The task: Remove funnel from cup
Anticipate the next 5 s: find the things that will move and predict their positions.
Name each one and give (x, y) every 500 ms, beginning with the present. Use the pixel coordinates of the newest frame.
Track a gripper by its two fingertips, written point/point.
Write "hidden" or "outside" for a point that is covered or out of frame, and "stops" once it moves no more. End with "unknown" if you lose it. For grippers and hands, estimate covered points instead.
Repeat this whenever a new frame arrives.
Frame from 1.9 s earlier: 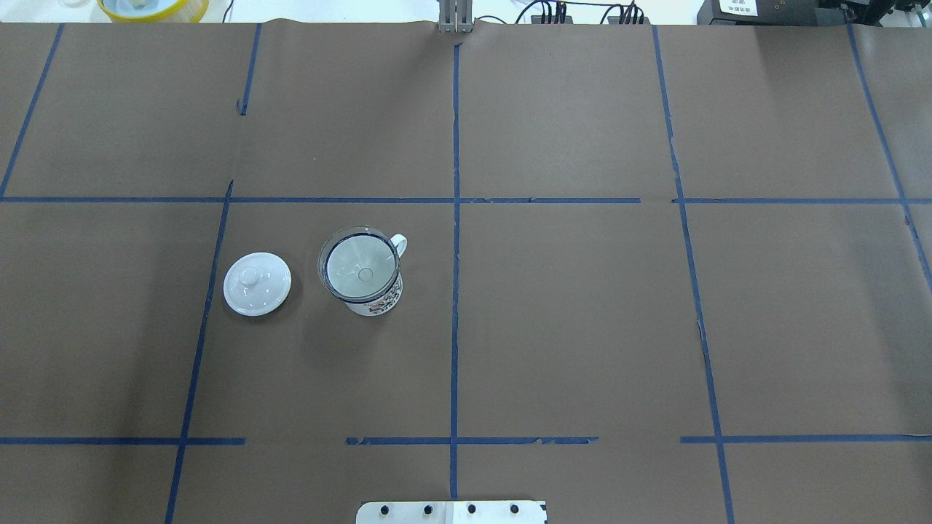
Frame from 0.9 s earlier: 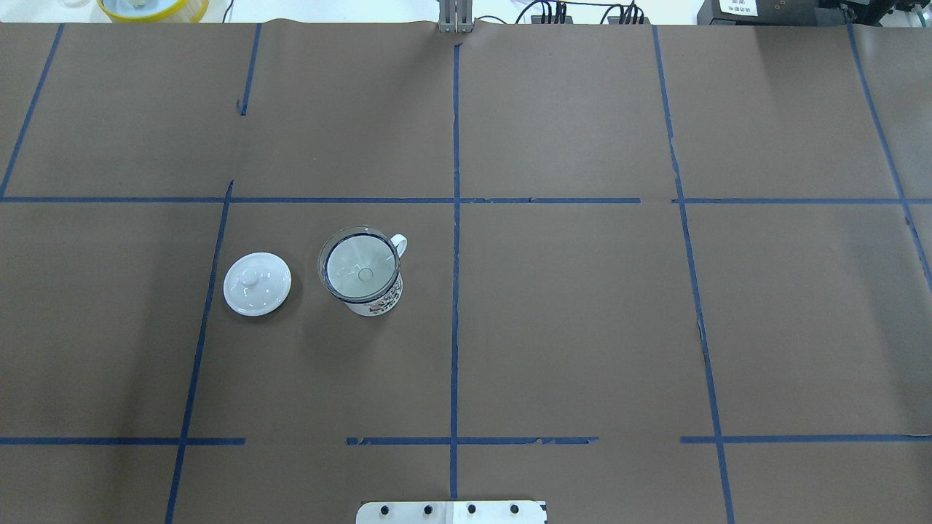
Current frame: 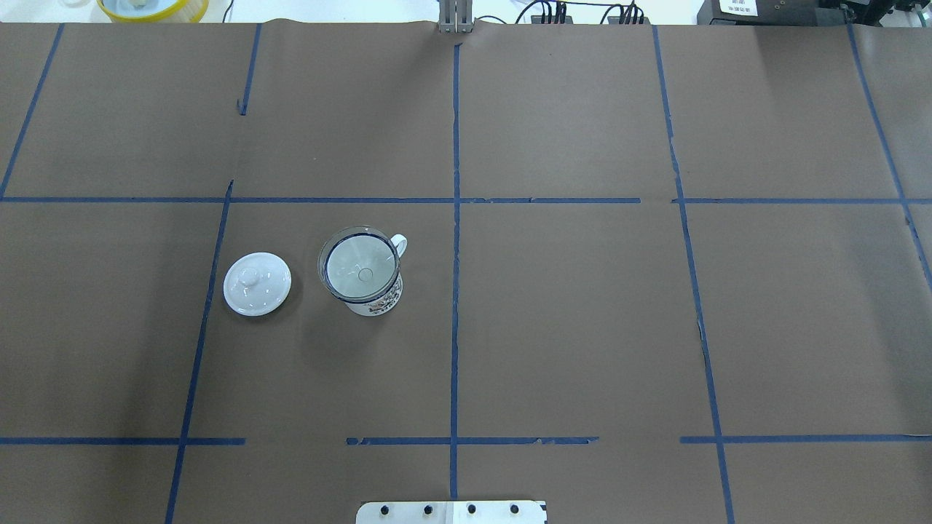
clear glass funnel: (358, 266) (358, 266) (358, 266) (358, 266) (358, 266) (358, 266) (358, 266) (358, 266) (352, 268) (334, 260) (280, 174)
robot's left gripper: outside outside outside/(33, 107) (177, 155)/(244, 156) (263, 208)/(327, 209) (335, 242)/(398, 240) (375, 267)/(420, 266) (387, 272)/(401, 272) (391, 266)/(394, 266) (376, 257)/(379, 257) (328, 157)/(332, 157)

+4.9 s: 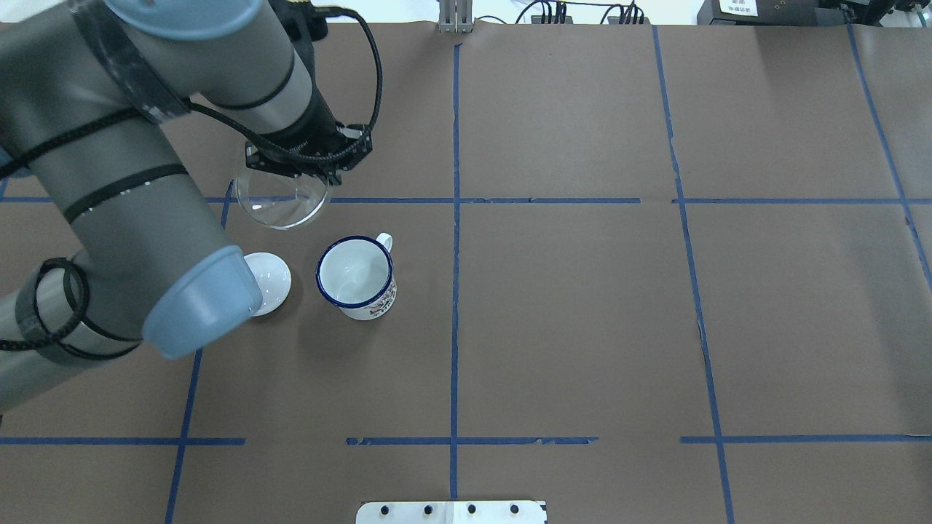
clear glass funnel: (282, 191) (281, 137) (285, 100) (292, 116) (298, 130) (304, 132) stops
robot's left gripper: (334, 181)/(338, 180) (309, 80)/(312, 78) (305, 65)/(306, 63) (309, 85)/(310, 83) (311, 103)/(312, 101) (300, 119)/(315, 92) (299, 125)/(326, 85) (268, 158)/(310, 124) (236, 200)/(290, 184) (222, 229)/(278, 222) (216, 248)/(269, 242)

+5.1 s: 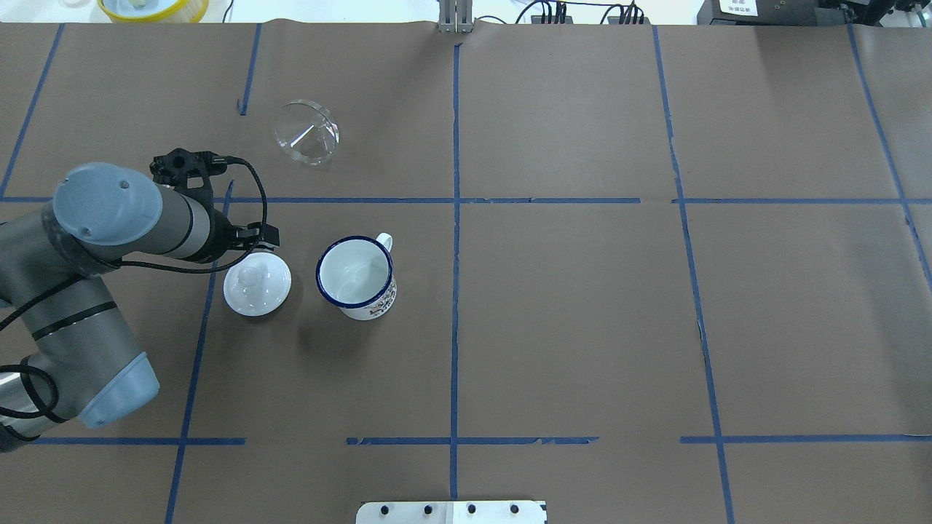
white round lid: (258, 284) (258, 284) (258, 284) (258, 284) (258, 284) (258, 284) (254, 285) (249, 284) (244, 274) (262, 265) (322, 267)
robot's left gripper: (218, 250)/(270, 245) (231, 263)/(275, 260) (240, 266)/(270, 263) (242, 269)/(269, 267) (241, 270)/(269, 268) (241, 273)/(269, 271) (237, 276)/(261, 274) (237, 275)/(258, 273) (217, 264)/(241, 262) (240, 249)/(267, 246) (309, 253)/(334, 249)

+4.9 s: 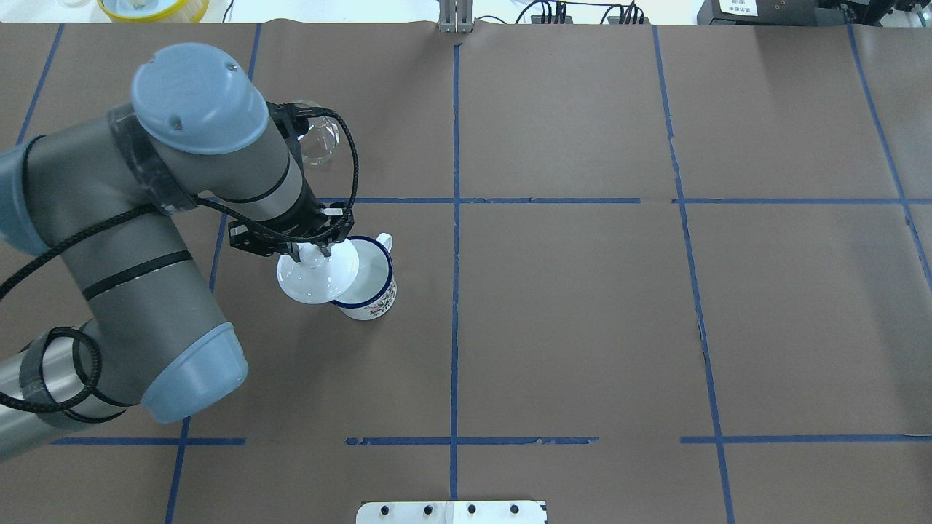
white round lid: (317, 268) (343, 263) (349, 264) (351, 267) stops
robot's left gripper: (301, 254)/(326, 249) (327, 249)/(351, 245) (332, 248)/(356, 244) (333, 253)/(356, 249) (335, 253)/(359, 249) (336, 253)/(359, 249) (318, 252)/(376, 243) (306, 248)/(368, 237) (232, 185)/(298, 178) (42, 113)/(113, 121) outside

